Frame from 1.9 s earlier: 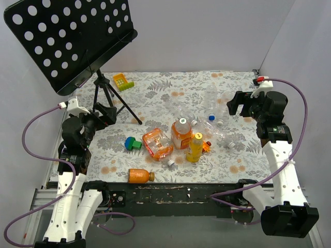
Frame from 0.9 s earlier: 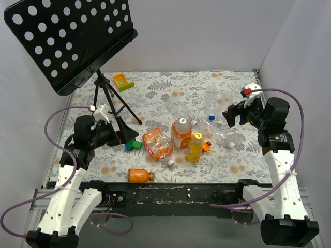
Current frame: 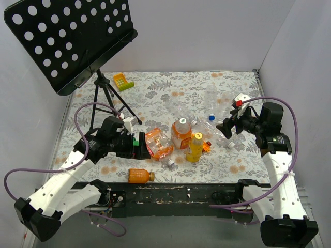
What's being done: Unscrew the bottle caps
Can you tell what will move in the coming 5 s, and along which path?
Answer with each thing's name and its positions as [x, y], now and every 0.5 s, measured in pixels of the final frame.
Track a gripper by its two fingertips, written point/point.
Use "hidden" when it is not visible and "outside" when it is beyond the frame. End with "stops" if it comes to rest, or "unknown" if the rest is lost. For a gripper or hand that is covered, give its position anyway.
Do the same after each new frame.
small orange juice bottle: [141, 176] [141, 176] [141, 176] [141, 176] [141, 176] [141, 176] [141, 176] [141, 176] [143, 172] [153, 156] [163, 144]
gold bottle cap: [152, 177] [152, 177] [152, 177] [152, 177] [152, 177] [152, 177] [152, 177] [152, 175] [155, 170] [166, 151] [174, 138]
robot's left gripper: [134, 155]/[150, 156] [137, 140]/[152, 148] [130, 134]/[144, 149] [126, 146]/[136, 164] [133, 155]/[136, 175] [138, 166]/[137, 185] [139, 169]/[138, 187] [139, 168]/[139, 180] [141, 166]/[142, 178] [152, 149]/[156, 162] [159, 135]/[166, 147]
robot's right gripper: [217, 125]/[229, 112] [216, 127]/[228, 114] [214, 129]/[226, 115] [213, 131]/[224, 118] [211, 136]/[220, 122] [210, 138]/[219, 124] [210, 138]/[219, 124] [210, 138]/[219, 124] [212, 138]/[220, 124] [216, 131]/[225, 113] [211, 128]/[215, 112]

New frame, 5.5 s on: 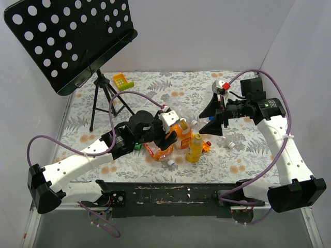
small orange juice bottle: [173, 132] [176, 131] [177, 131] [177, 130] [177, 130] [177, 130] [177, 129] [180, 128] [178, 124] [181, 126] [181, 126]
gold bottle cap: [183, 124] [187, 124] [189, 123] [188, 122] [189, 122] [189, 122] [188, 122] [191, 123] [189, 120] [192, 121] [193, 120]
robot's left gripper: [169, 128]/[177, 139] [174, 126]/[181, 138] [176, 126]/[183, 138] [176, 125]/[182, 137] [176, 125]/[182, 137] [176, 126]/[182, 138] [176, 127]/[182, 138] [180, 129]/[181, 139] [178, 125]/[179, 135] [180, 125]/[185, 138] [180, 121]/[186, 133]
robot's right gripper: [198, 131]/[198, 117] [187, 127]/[187, 119] [186, 127]/[186, 121] [187, 128]/[186, 121] [189, 125]/[188, 120] [189, 125]/[188, 121] [190, 126]/[189, 120] [192, 129]/[189, 119] [192, 127]/[189, 112] [196, 120]/[198, 110] [194, 119]/[196, 113]

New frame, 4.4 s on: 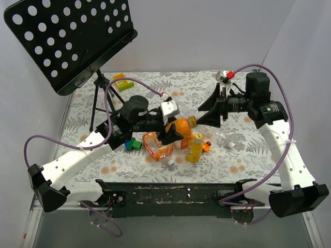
small orange juice bottle: [180, 127] [181, 126] [182, 126] [182, 124] [182, 125] [181, 125] [177, 123] [176, 126] [176, 128] [174, 128] [172, 126]
gold bottle cap: [192, 121] [193, 120] [193, 118] [193, 117] [193, 117] [192, 117] [188, 116] [188, 121] [187, 123] [184, 123] [182, 121]
robot's left gripper: [179, 123]/[183, 136] [180, 121]/[186, 133] [178, 121]/[185, 134] [180, 119]/[187, 131] [179, 121]/[186, 133] [178, 120]/[185, 132] [176, 120]/[182, 132] [176, 124]/[178, 136] [175, 127]/[177, 138] [172, 126]/[175, 136] [169, 124]/[173, 135]
robot's right gripper: [196, 121]/[197, 109] [194, 119]/[196, 112] [192, 118]/[194, 113] [190, 120]/[192, 115] [191, 119]/[193, 114] [192, 120]/[192, 116] [190, 121]/[188, 114] [189, 125]/[187, 116] [189, 128]/[186, 119] [191, 129]/[189, 114] [192, 122]/[195, 112]

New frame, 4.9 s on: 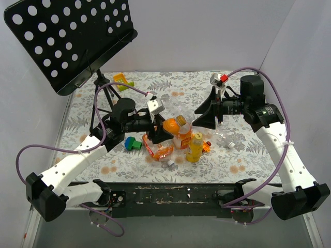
small orange juice bottle: [171, 126] [175, 127] [178, 128] [179, 128] [181, 129] [182, 129] [182, 129] [181, 130] [179, 131] [178, 132] [169, 130]
gold bottle cap: [181, 120] [186, 121] [189, 121] [191, 121] [193, 121] [194, 121] [194, 121] [195, 122] [197, 124] [198, 121] [199, 116]
robot's left gripper: [169, 125]/[173, 136] [173, 125]/[178, 137] [174, 124]/[181, 136] [176, 123]/[183, 135] [177, 123]/[184, 136] [178, 123]/[186, 135] [178, 123]/[185, 135] [178, 126]/[183, 138] [177, 130]/[180, 142] [176, 131]/[179, 143] [166, 125]/[171, 138]
robot's right gripper: [192, 123]/[194, 112] [198, 117]/[200, 109] [198, 118]/[200, 111] [198, 118]/[201, 112] [198, 117]/[201, 111] [193, 120]/[196, 115] [193, 121]/[194, 118] [195, 126]/[193, 117] [196, 129]/[194, 120] [196, 129]/[194, 120] [209, 99]/[213, 94]

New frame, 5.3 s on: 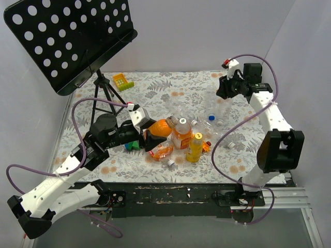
small orange juice bottle: [161, 128] [159, 130] [158, 130] [159, 130] [164, 130] [168, 130] [171, 130] [174, 132] [185, 121] [209, 101] [228, 85]
robot's left gripper: [160, 125]/[167, 137] [159, 127]/[165, 139] [158, 127]/[164, 139] [159, 127]/[165, 140] [162, 129]/[166, 142] [170, 126]/[174, 139] [173, 127]/[177, 139] [173, 128]/[177, 140] [157, 116]/[168, 135] [142, 122]/[156, 139] [139, 131]/[153, 145]
robot's right gripper: [218, 93]/[224, 90] [244, 94]/[250, 93] [239, 98]/[244, 97] [239, 97]/[249, 94] [213, 109]/[217, 94] [189, 131]/[182, 115] [183, 133]/[177, 120] [180, 127]/[178, 122] [192, 122]/[190, 115] [225, 93]/[226, 87] [242, 79]/[242, 78]

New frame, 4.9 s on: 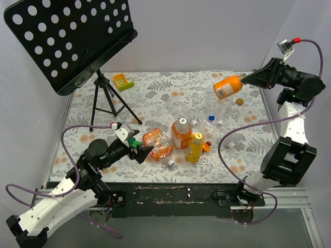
small orange juice bottle: [229, 86] [226, 83] [207, 68] [216, 60] [239, 72] [245, 86] [245, 86] [243, 87] stops
robot's left gripper: [139, 131]/[154, 145] [138, 131]/[153, 144] [140, 131]/[155, 143] [139, 130]/[154, 142] [139, 133]/[154, 145] [138, 133]/[153, 145] [139, 133]/[154, 145] [139, 134]/[154, 146] [138, 133]/[153, 144] [139, 136]/[154, 144] [140, 140]/[155, 146]
robot's right gripper: [242, 79]/[242, 78] [239, 74]/[239, 73] [220, 62]/[220, 57] [221, 59]/[226, 55] [245, 67]/[251, 65] [247, 82]/[253, 81] [247, 81]/[252, 80] [244, 84]/[252, 82] [245, 80]/[258, 77] [242, 89]/[256, 83] [229, 115]/[240, 104]

